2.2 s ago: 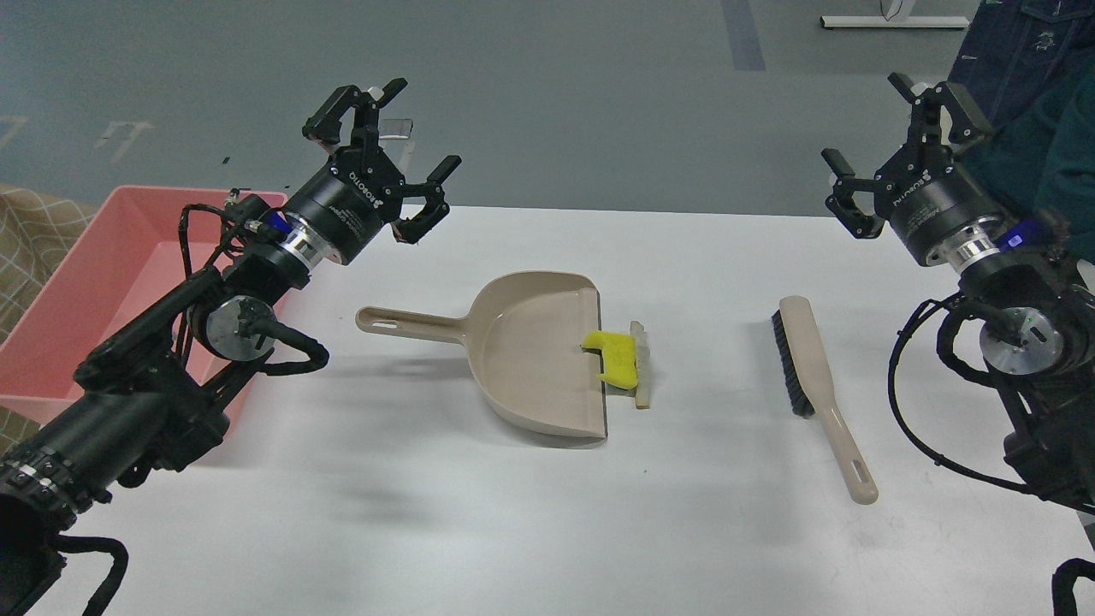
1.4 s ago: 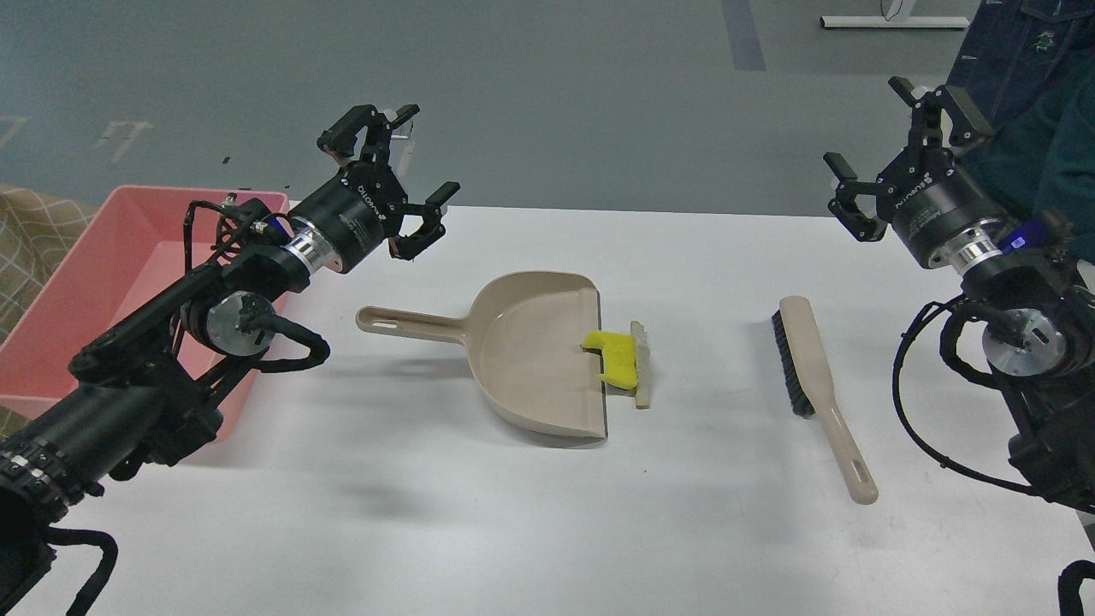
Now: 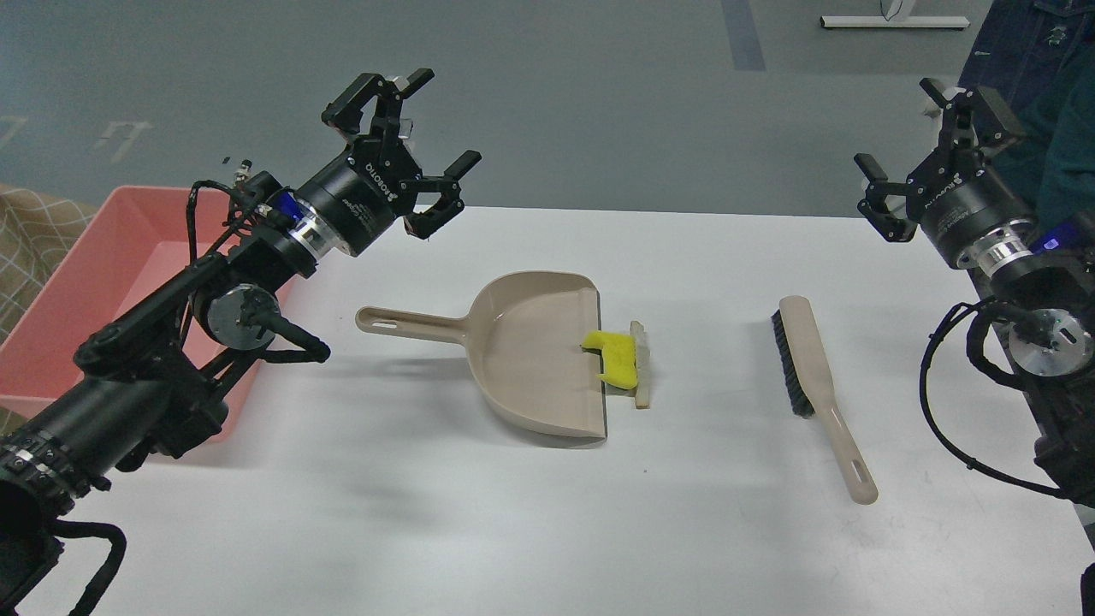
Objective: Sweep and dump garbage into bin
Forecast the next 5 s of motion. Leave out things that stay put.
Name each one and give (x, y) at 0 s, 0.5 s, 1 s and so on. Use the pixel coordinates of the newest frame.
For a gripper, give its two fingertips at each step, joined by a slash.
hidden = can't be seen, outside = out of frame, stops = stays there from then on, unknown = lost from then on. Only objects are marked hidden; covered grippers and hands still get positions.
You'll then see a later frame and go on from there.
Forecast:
robot's left gripper: (428, 77)/(473, 152) (425, 71)/(470, 147) (419, 59)/(466, 137) (421, 81)/(469, 157) (390, 76)/(440, 152) (397, 75)/(445, 152) (393, 71)/(442, 148) (408, 88)/(451, 165) (409, 97)/(452, 174) (444, 135)/(448, 193) (407, 227)/(396, 267)
robot's right gripper: (928, 83)/(863, 152) (932, 85)/(867, 154) (934, 96)/(870, 164) (929, 105)/(866, 172) stops

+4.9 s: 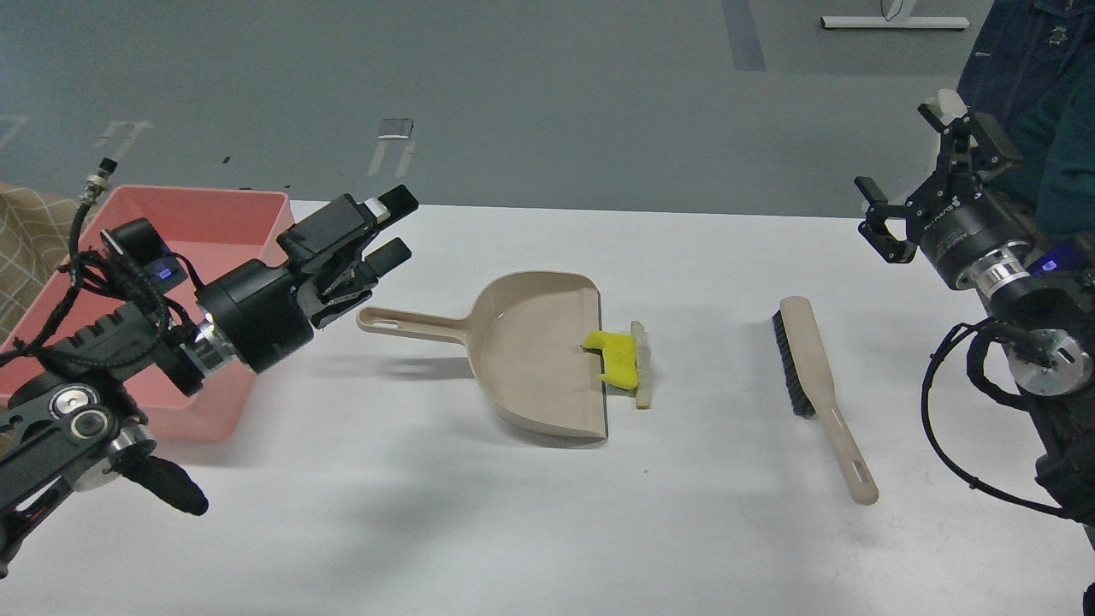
robot's left gripper: (409, 206)/(403, 251) (404, 316)/(385, 344) (398, 327)/(387, 368) (403, 309)/(393, 351) (421, 303)/(413, 331) (419, 313)/(419, 313) (419, 311)/(419, 311) (420, 301)/(420, 301) (431, 302)/(431, 302) stops
robot's right gripper: (926, 109)/(864, 175) (923, 111)/(861, 177) (924, 116)/(863, 182) (925, 117)/(864, 183) (926, 122)/(865, 186) (926, 119)/(864, 184) (900, 171)/(884, 238) (934, 317)/(985, 348) (892, 394)/(951, 409) (852, 418)/(902, 428) (822, 436)/(869, 445)

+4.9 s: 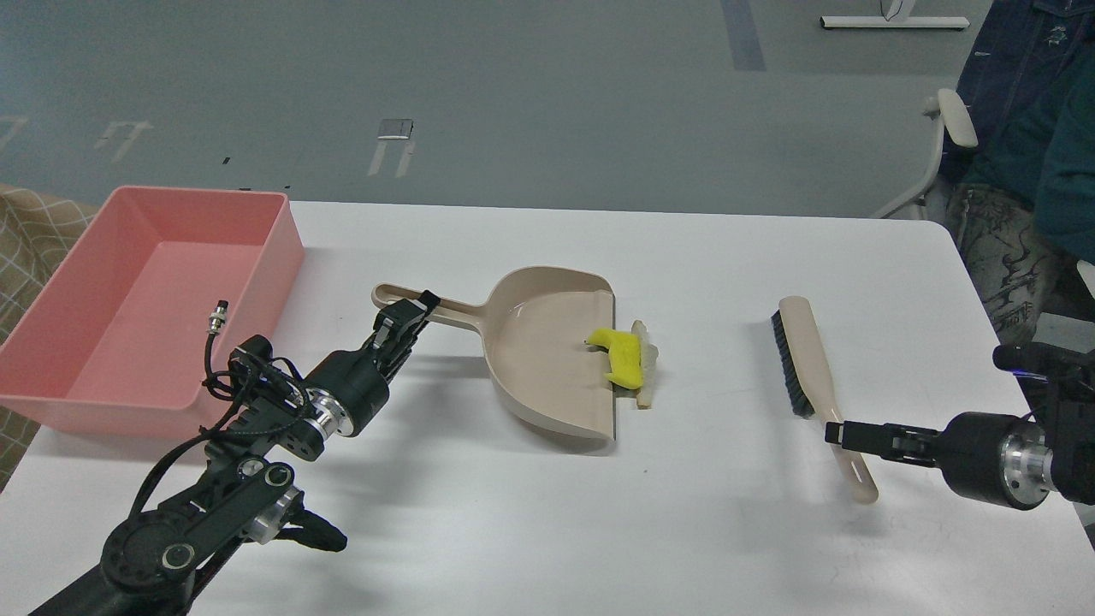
beige dustpan: (530, 344) (527, 344) (524, 345) (515, 352) (512, 352) (512, 352) (510, 334) (480, 273) (353, 181) (140, 180) (57, 195)
beige hand brush: (818, 385) (818, 385) (807, 382) (759, 389) (674, 382) (588, 368) (630, 308) (794, 295) (782, 356) (761, 365) (748, 370)
yellow sponge piece: (619, 356) (616, 356) (614, 356) (611, 357) (600, 359) (523, 374) (523, 358) (490, 292) (353, 209) (145, 218) (74, 249)
triangular bread slice: (645, 363) (642, 363) (642, 363) (640, 363) (629, 364) (567, 363) (570, 344) (540, 275) (414, 186) (204, 182) (116, 211)
robot's left gripper: (431, 304)/(431, 304) (428, 303)/(428, 303) (426, 305)/(426, 305) (412, 314)/(412, 314) (411, 313)/(411, 313) (412, 312)/(412, 312) (406, 308)/(406, 308) (369, 271)/(369, 271) (232, 168)/(232, 168) outside outside
robot's right gripper: (823, 436)/(872, 445) (821, 446)/(847, 450) (824, 446)/(824, 446) (785, 453)/(785, 453) (689, 446)/(689, 446) (604, 436)/(604, 436) (645, 377)/(645, 377) (801, 350)/(801, 350) (787, 419)/(787, 419) (767, 428)/(767, 428) (752, 436)/(752, 436)

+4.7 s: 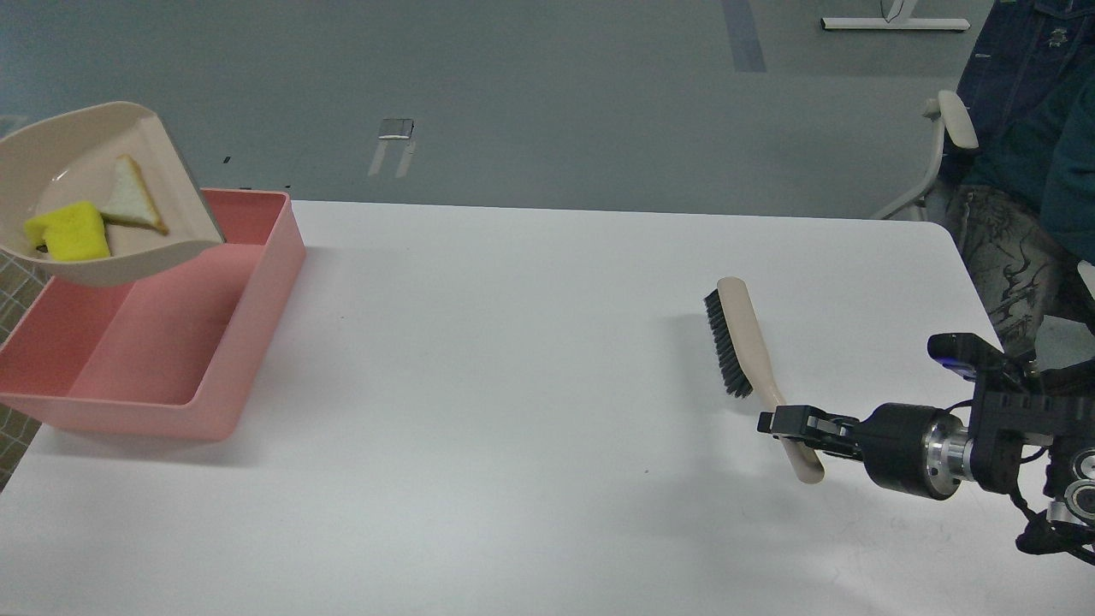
beige dustpan: (72, 193) (45, 197) (71, 173) (133, 130) (213, 96) (389, 219) (480, 317) (484, 332) (489, 339) stops
beige hand brush: (755, 366) (742, 373) (737, 376) (736, 376) (738, 376) (760, 380) (775, 384) (773, 387) (775, 393) (777, 399) (777, 402)
yellow sponge piece: (70, 233) (77, 262) (111, 275) (163, 278) (212, 281) stops
triangular bread slice: (132, 198) (104, 220) hidden hidden hidden hidden hidden hidden hidden hidden hidden
robot's left gripper: outside outside outside outside (25, 27)/(25, 27) (328, 199)/(328, 199) (373, 283)/(373, 283) (385, 301)/(385, 301) (398, 297)/(386, 345) (405, 338)/(392, 384) (398, 361)/(384, 407)
robot's right gripper: (765, 427)/(765, 427) (747, 438)/(747, 438) (742, 436)/(742, 436) (740, 435)/(740, 435) (745, 438)/(745, 438) (779, 438)/(779, 438) (784, 445)/(784, 445) (783, 449)/(783, 449) (783, 455)/(785, 456) (778, 454)/(802, 465) (787, 441)/(838, 464)

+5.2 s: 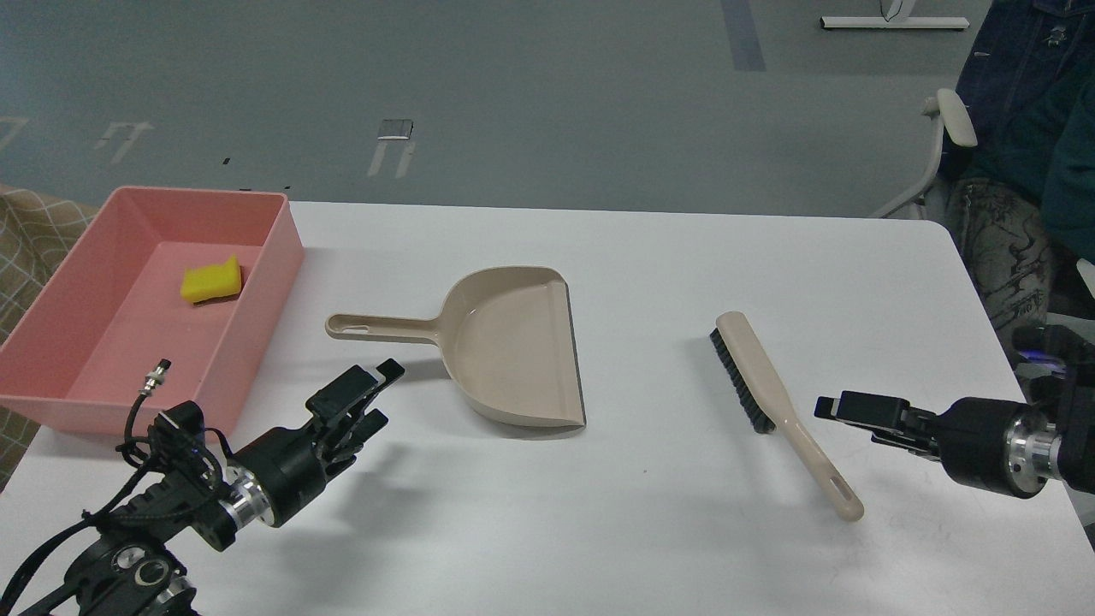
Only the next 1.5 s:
robot's left gripper: (399, 369)/(385, 414) (265, 229)/(298, 292) outside/(303, 54) (354, 19)/(396, 92)
robot's right gripper: (811, 415)/(864, 440) (962, 211)/(995, 262) outside/(1054, 80) (939, 5)/(900, 82)

